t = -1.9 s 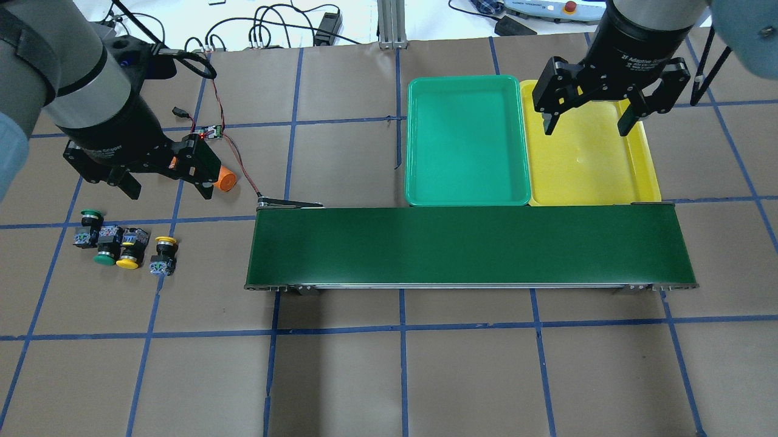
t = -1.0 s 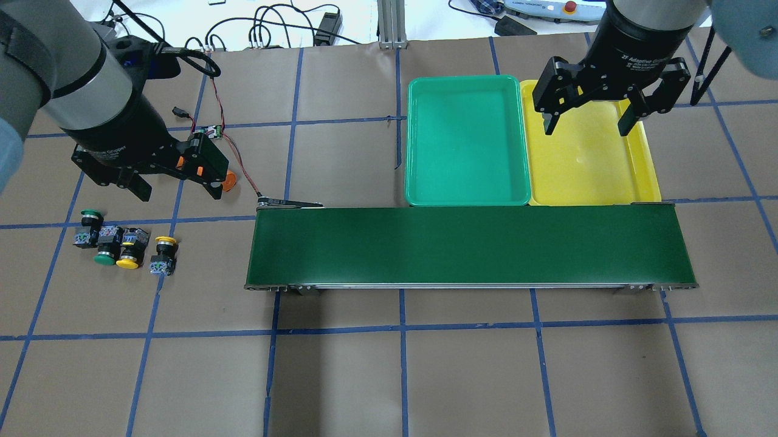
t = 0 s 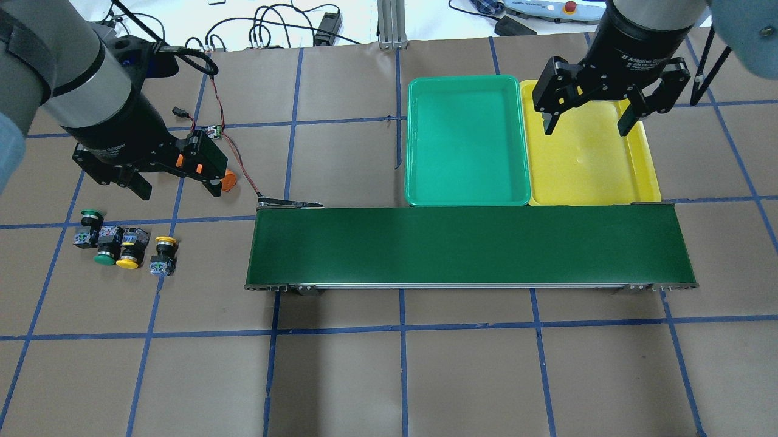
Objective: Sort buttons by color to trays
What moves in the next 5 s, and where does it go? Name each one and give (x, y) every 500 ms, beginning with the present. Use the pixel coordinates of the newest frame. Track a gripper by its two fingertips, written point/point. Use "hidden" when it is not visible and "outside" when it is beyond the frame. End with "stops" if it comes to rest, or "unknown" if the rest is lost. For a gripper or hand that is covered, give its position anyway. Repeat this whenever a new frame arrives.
robot's left gripper: (153, 194)/(218, 191) (151, 193)/(216, 189) (128, 187)/(192, 179) (95, 168)/(154, 159) (99, 147)/(149, 142) (121, 140)/(166, 136) (135, 142)/(176, 138) (142, 146)/(182, 141) (147, 150)/(186, 146) stops

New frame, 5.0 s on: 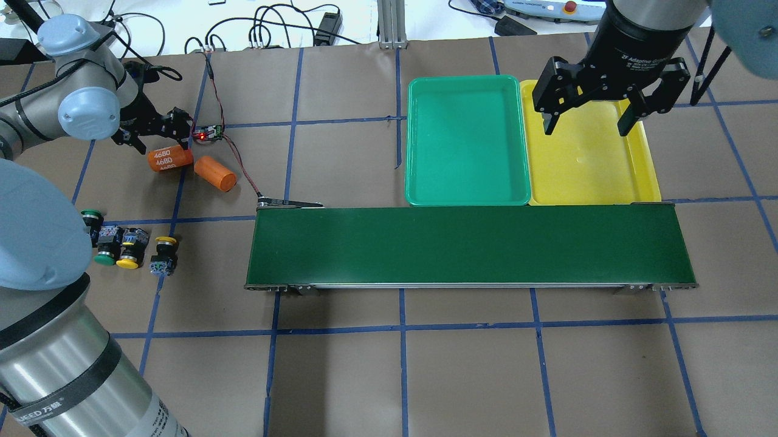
orange cylinder marked 4680: (170, 158) (170, 158) (169, 159) (177, 160) (194, 163) (211, 166) (257, 200) (270, 225) (275, 231) (283, 233) (293, 235)
robot's left gripper: (147, 153)/(186, 148) (147, 156)/(186, 152) (150, 160)/(188, 156) (151, 158)/(187, 155) (157, 147)/(196, 145) (198, 165)/(239, 167) (242, 197)/(283, 203) (252, 222)/(292, 228) (254, 229)/(295, 234) (260, 226)/(304, 233) (233, 184)/(280, 189)

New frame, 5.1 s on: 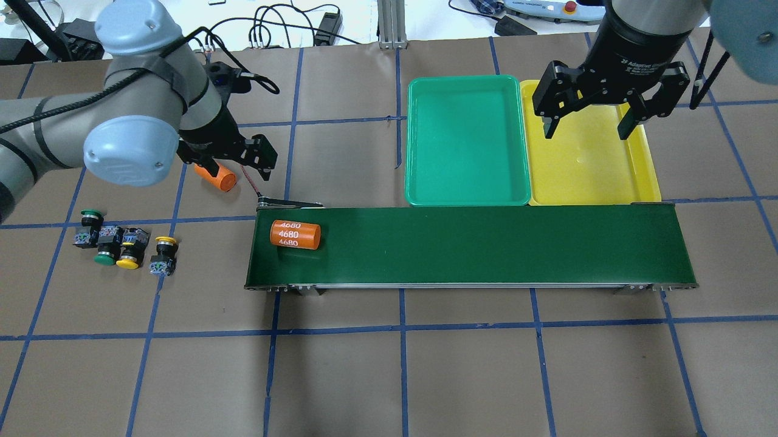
orange cylinder marked 4680: (295, 235) (306, 235) (317, 235) (327, 235) (338, 235) (350, 235) (360, 235) (370, 235) (382, 235) (393, 235) (404, 235)
plain orange cylinder: (215, 174) (215, 174) (215, 174) (215, 174) (212, 173) (207, 169) (219, 161) (248, 192) (281, 220) (294, 232) (302, 235)
robot's left gripper: (219, 175)/(266, 177) (185, 168)/(231, 159) (188, 166)/(228, 150) (195, 174)/(233, 157) (204, 178)/(232, 165) (197, 177)/(216, 165) (210, 171)/(225, 153) (239, 201)/(253, 181) (275, 234)/(287, 212) (285, 246)/(297, 224) (275, 247)/(298, 206)

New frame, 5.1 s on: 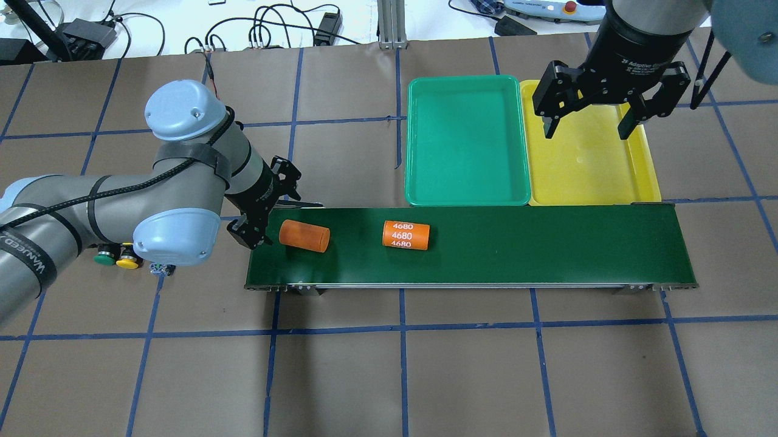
orange cylinder marked 4680: (406, 235) (417, 235) (429, 235) (440, 235) (452, 236) (463, 237) (475, 237) (487, 237) (499, 237) (512, 237) (523, 237)
plain orange cylinder: (304, 235) (315, 236) (326, 237) (337, 237) (349, 237) (360, 237) (372, 237) (383, 237) (395, 237) (406, 237) (417, 237)
yellow push button: (163, 256) (163, 256) (163, 256) (163, 256) (163, 256) (163, 256) (164, 256) (167, 252) (164, 224) (207, 203) (241, 216)
robot's left gripper: (270, 242)/(295, 201) (210, 214)/(251, 182) (156, 211)/(206, 193) (140, 213)/(186, 211) (141, 229)/(182, 233) (145, 248)/(184, 250) (149, 254)/(187, 256) (162, 255)/(179, 255) (160, 225)/(177, 225) (203, 200)/(220, 202) (248, 213)/(266, 215)

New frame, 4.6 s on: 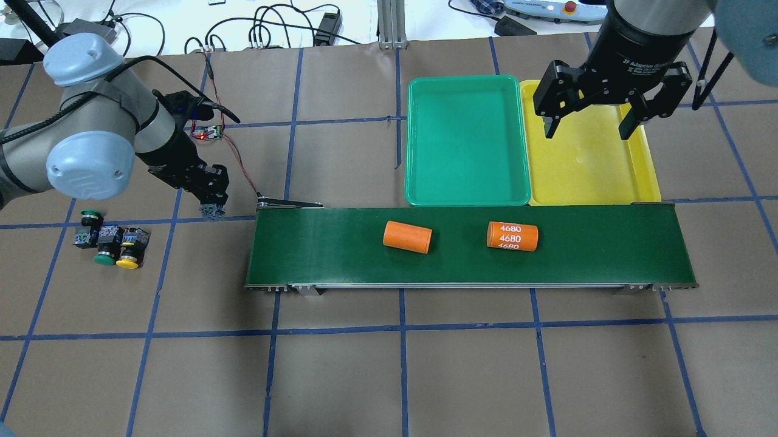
orange cylinder marked 4680: (513, 237) (525, 237) (537, 236) (549, 235) (561, 235) (573, 235) (586, 235) (598, 235) (610, 235) (623, 234) (634, 234)
plain orange cylinder: (407, 237) (419, 237) (431, 237) (443, 237) (455, 237) (467, 237) (479, 238) (491, 238) (503, 238) (515, 238) (527, 237)
yellow push button: (213, 200) (245, 219) (269, 233) (277, 237) (288, 237) (300, 237) (313, 237) (323, 237) (334, 237) (346, 237) (357, 237)
robot's left gripper: (209, 200)/(226, 202) (252, 217)/(270, 219) (260, 231)/(278, 233) (246, 226)/(287, 231) (206, 199)/(252, 204) (139, 203)/(184, 203) (114, 213)/(156, 214) (122, 221)/(161, 223) (117, 226)/(156, 229) (120, 227)/(159, 230) (127, 230)/(157, 232)
robot's right gripper: (550, 132)/(618, 134) (553, 142)/(623, 145) (551, 147)/(622, 150) (551, 148)/(621, 151) (551, 152)/(621, 155) (549, 152)/(618, 156) (547, 152)/(616, 155) (529, 159)/(596, 162) (505, 170)/(567, 170) (505, 175)/(565, 175) (506, 179)/(564, 178)

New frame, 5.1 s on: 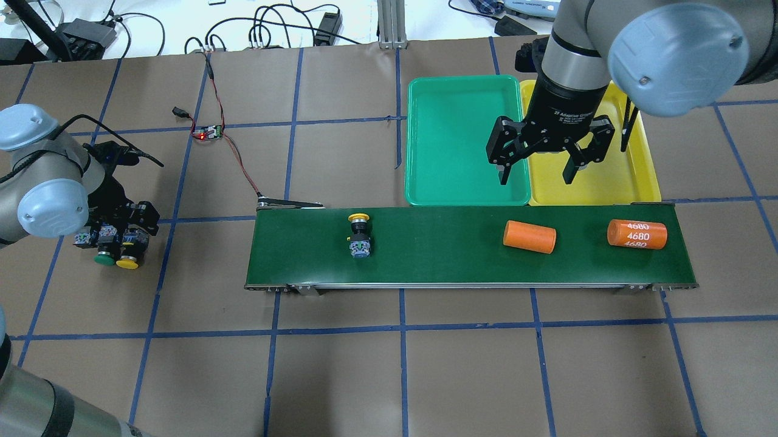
orange cylinder marked 4680: (637, 234) (649, 234) (660, 234) (673, 234) (688, 234) (715, 247) (735, 262) stops
plain orange cylinder: (530, 237) (541, 237) (552, 237) (564, 237) (576, 237) (587, 237) (601, 237) (612, 235) (625, 235) (637, 235) (649, 235)
yellow push button: (360, 237) (371, 236) (381, 236) (392, 235) (404, 235) (415, 235) (427, 235) (437, 235) (450, 235) (462, 235) (474, 235)
yellow push button: (132, 248) (135, 240) (137, 233) (164, 226) (214, 219) (254, 222) (264, 231) (275, 231) (287, 229) (298, 229) (309, 229)
robot's left gripper: (129, 231)/(157, 233) (132, 235)/(155, 236) (140, 230)/(153, 231) (164, 193)/(179, 192) (219, 186)/(235, 186) (253, 207)/(268, 206) (263, 217)/(278, 215) (252, 212)/(285, 209) (195, 183)/(241, 175) (121, 197)/(164, 184) (93, 217)/(136, 211)
robot's right gripper: (505, 179)/(564, 179) (508, 176)/(565, 176) (512, 183)/(568, 184) (506, 187)/(560, 188) (496, 196)/(547, 198) (491, 200)/(541, 203) (479, 203)/(528, 205) (463, 209)/(511, 209) (461, 212)/(509, 212) (456, 218)/(503, 216) (456, 224)/(502, 223)

